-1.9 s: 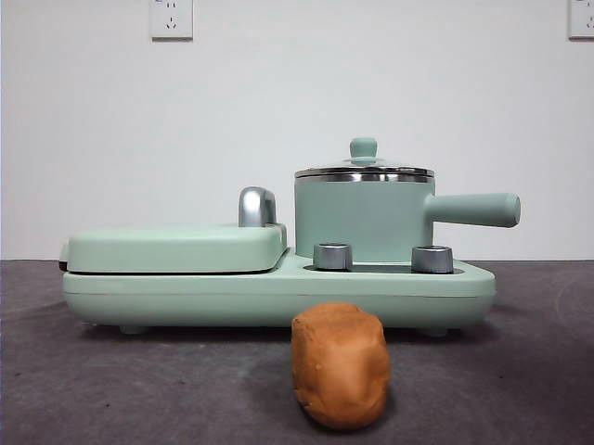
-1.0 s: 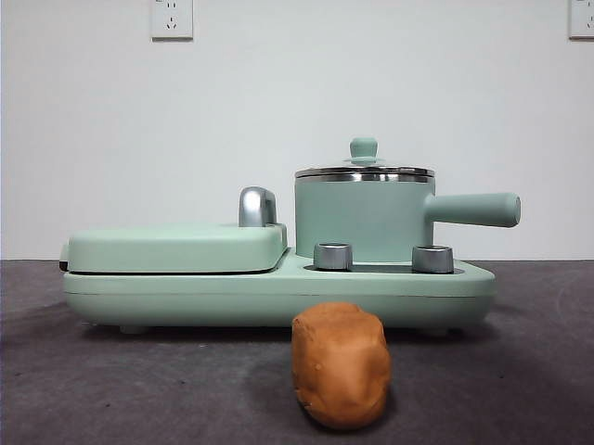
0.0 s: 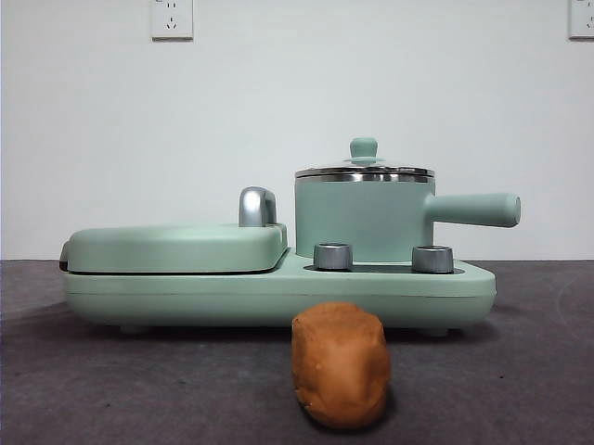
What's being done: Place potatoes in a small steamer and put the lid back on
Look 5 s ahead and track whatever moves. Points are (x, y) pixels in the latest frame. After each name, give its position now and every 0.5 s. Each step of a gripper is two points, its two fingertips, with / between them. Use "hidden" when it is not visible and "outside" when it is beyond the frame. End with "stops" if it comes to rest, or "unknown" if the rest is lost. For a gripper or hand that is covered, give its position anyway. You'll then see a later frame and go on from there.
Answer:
glass lid with green knob: (365, 164) (365, 164) (365, 164) (365, 164) (365, 164) (365, 164) (365, 164) (365, 164) (364, 160) (345, 100) (237, 11)
left gripper: outside outside outside (255, 24)/(309, 0) (295, 70)/(351, 21) (339, 129)/(395, 105) (344, 153)/(395, 139) (350, 158)/(395, 152) (356, 152)/(384, 149) (342, 94)/(376, 91) outside

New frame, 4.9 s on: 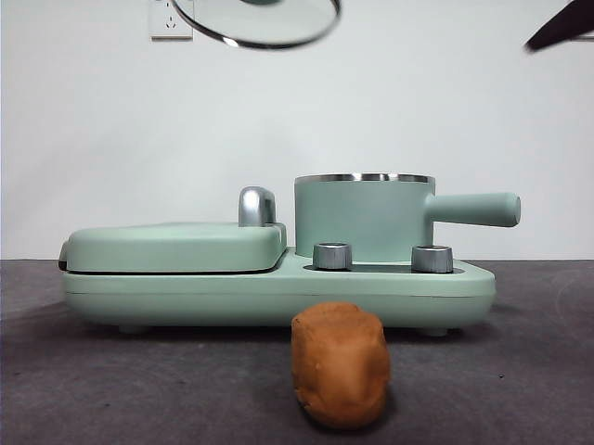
glass lid with green knob: (254, 11) (114, 14) (99, 17) (96, 18) (97, 18) (96, 21) (96, 22) (97, 21) (100, 23) (126, 27) (177, 44)
orange-brown potato: (341, 365) (341, 365) (341, 365) (336, 358) (316, 203) (347, 142) hidden hidden hidden hidden hidden
left gripper: outside outside outside outside outside outside outside outside outside (137, 13)/(171, 6) (171, 29)/(204, 22)
right gripper: (455, 0)/(525, 48) (300, 178)/(422, 233) (271, 310)/(401, 334) (288, 361)/(383, 348) (282, 209)/(353, 200) (322, 147)/(374, 144) (344, 176)/(385, 176) (343, 200)/(386, 204) (337, 153)/(387, 165) (344, 62)/(397, 84) (381, 0)/(431, 10)

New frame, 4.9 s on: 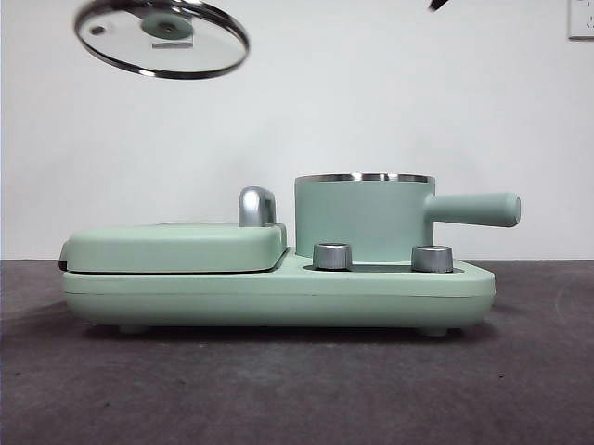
glass lid with green knob: (162, 38) (235, 68) (307, 98) (350, 109) (358, 132) (363, 153) (362, 161) stops
left gripper: (158, 23)/(190, 16) (225, 52)/(260, 46) (291, 80)/(328, 75) (339, 97)/(368, 90) (349, 121)/(377, 116) (356, 143)/(384, 140) (354, 154)/(382, 152) (359, 156)/(387, 153) (354, 157)/(396, 148) outside outside

